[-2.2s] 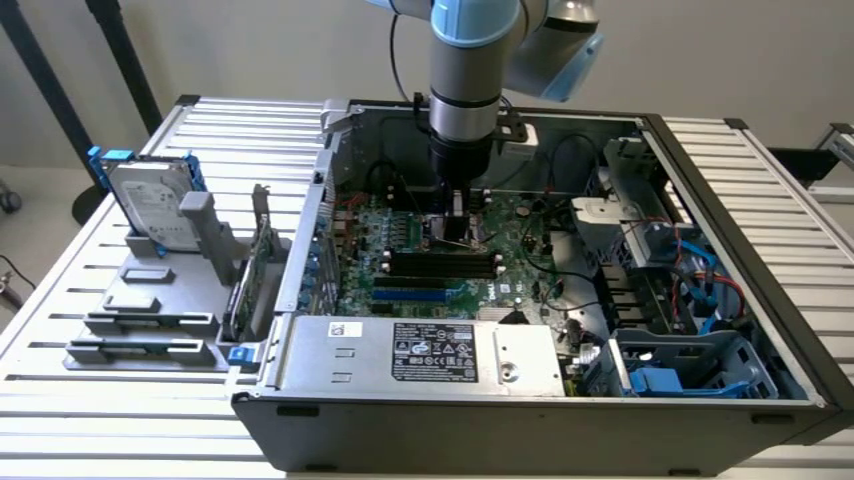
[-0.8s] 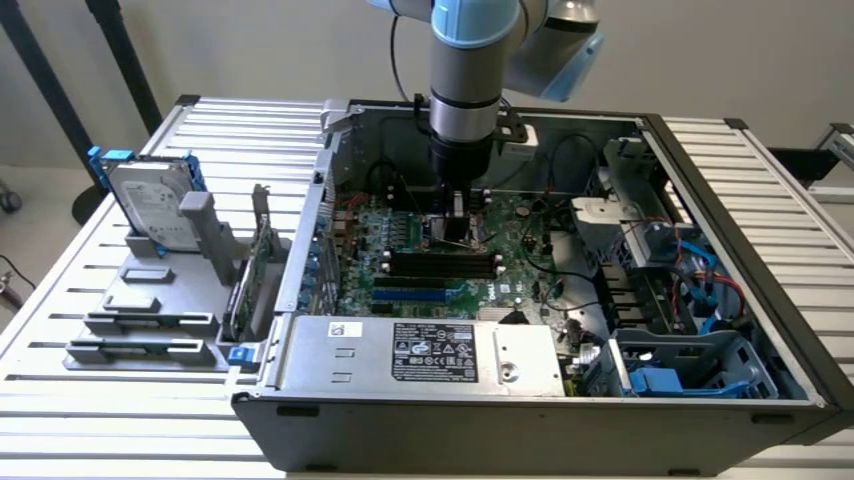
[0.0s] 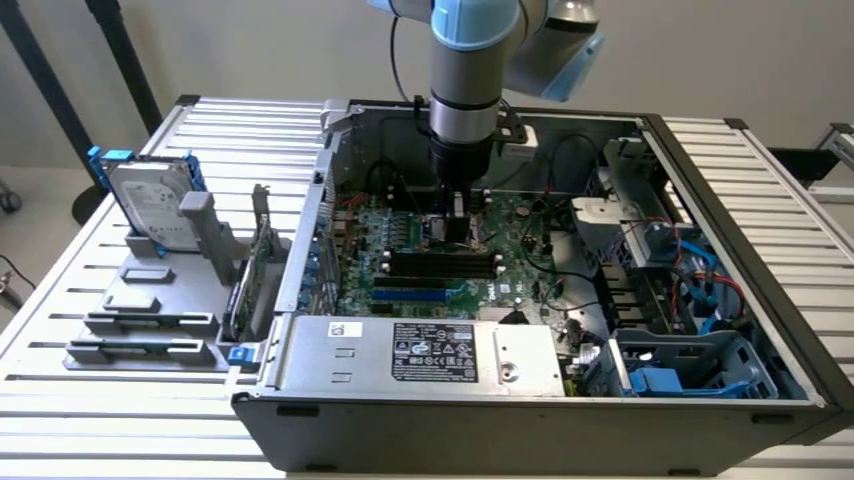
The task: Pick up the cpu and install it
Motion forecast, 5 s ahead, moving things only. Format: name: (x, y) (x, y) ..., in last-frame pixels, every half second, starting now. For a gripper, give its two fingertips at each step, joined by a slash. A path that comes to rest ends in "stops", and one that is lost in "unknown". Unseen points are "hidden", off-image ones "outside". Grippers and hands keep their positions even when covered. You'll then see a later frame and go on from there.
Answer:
gripper: (451, 245)/(450, 222) (452, 246)/(450, 219) (452, 241)/(450, 214) (451, 238)/(449, 211) (445, 234)/(444, 209) (436, 227)/(436, 215) (428, 221)/(428, 219) stops

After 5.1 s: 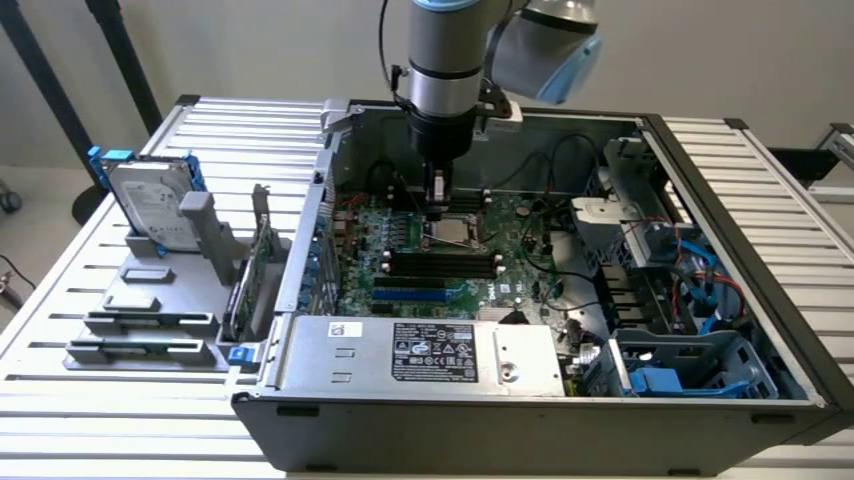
gripper: (435, 218)/(435, 218) (451, 212)/(451, 212) (468, 204)/(468, 203) (485, 197)/(485, 197) (499, 194)/(499, 194) (511, 194)/(511, 194) (519, 194)/(518, 194) (521, 195)/(521, 194) (525, 195)/(525, 195) (527, 198)/(527, 198) (526, 202)/(526, 202)

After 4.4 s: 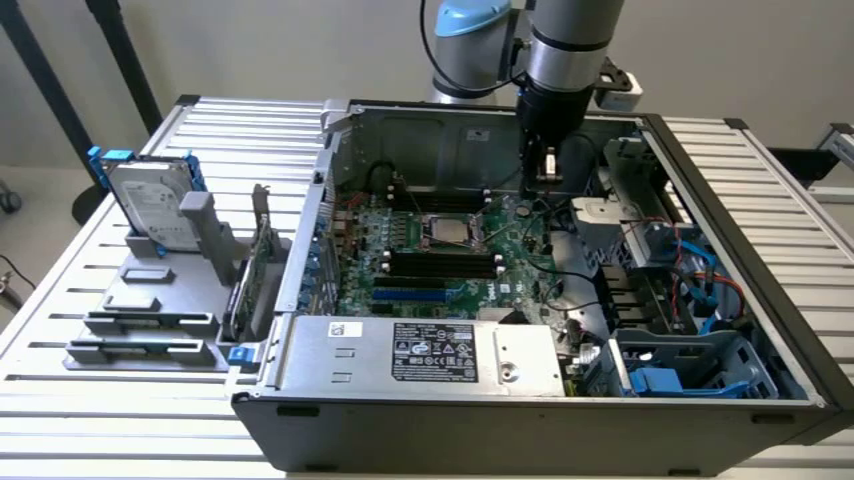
metal CPU socket cover frame: (500, 220) (500, 220) (500, 220) (500, 220) (497, 219) (493, 216) (487, 215) (480, 214) (473, 215) (468, 218) (462, 221)
gripper: (527, 197)/(527, 197) (526, 201)/(526, 201) (525, 206)/(525, 206) (522, 209)/(522, 208) (516, 208)/(516, 207) (511, 207)/(511, 207) (504, 208)/(504, 208) (496, 208)/(496, 208) (484, 209)/(484, 209) (474, 211)/(474, 210) (464, 212)/(464, 212)

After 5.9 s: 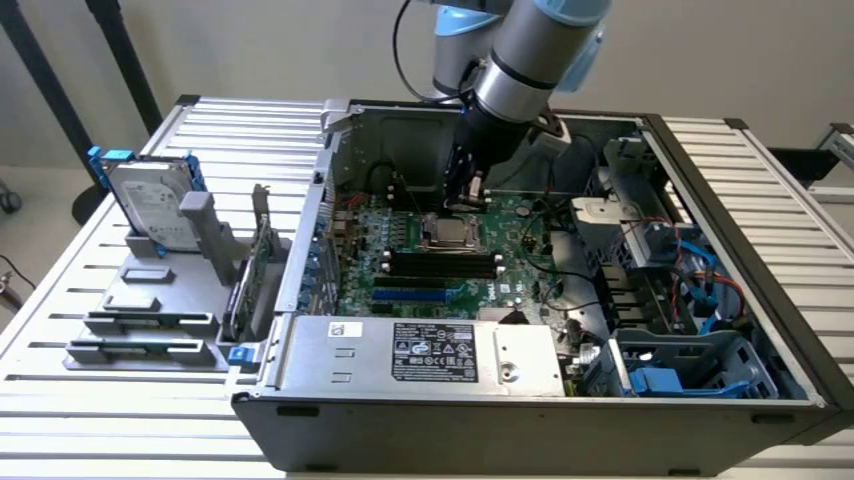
gripper: (442, 214)/(442, 214) (431, 216)/(431, 216) (427, 220)/(427, 220) (426, 223)/(426, 223) (425, 225)/(425, 224) (425, 227)/(425, 227) (423, 228)/(423, 227) (420, 223)/(420, 223) (413, 221)/(413, 221) stops

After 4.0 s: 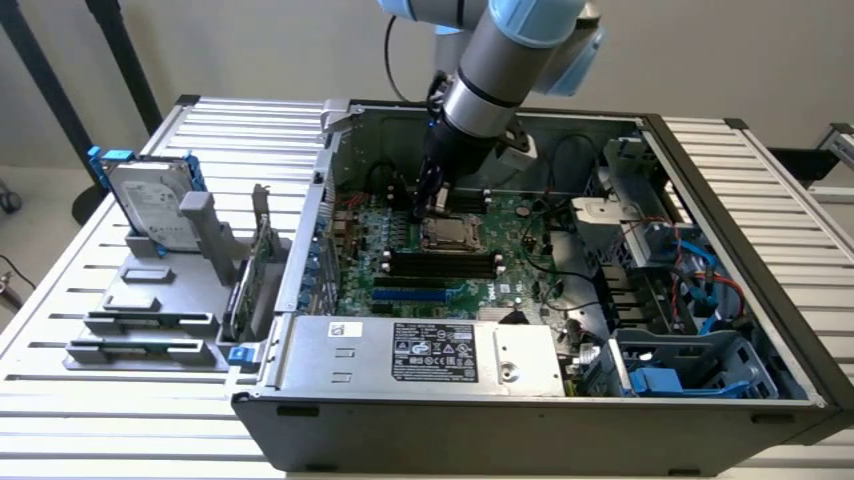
gripper: (413, 221)/(413, 221) (408, 219)/(408, 219) (408, 219)/(408, 219) (408, 219)/(408, 219) (406, 219)/(406, 218) (399, 214)/(399, 214) (396, 211)/(396, 211) (397, 209)/(397, 209) (399, 207)/(399, 207) stops

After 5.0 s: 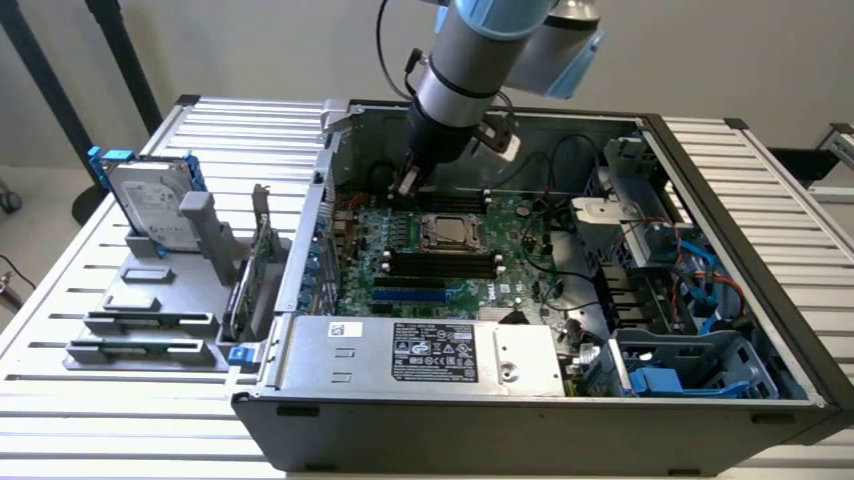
gripper: (403, 202)/(403, 202) (404, 200)/(404, 200) (402, 196)/(402, 196) (399, 194)/(400, 194) (398, 193)/(398, 193) (398, 192)/(398, 192) (392, 191)/(392, 190) (385, 189)/(385, 189) (387, 187)/(387, 187) (390, 185)/(390, 185) (393, 183)/(394, 183)

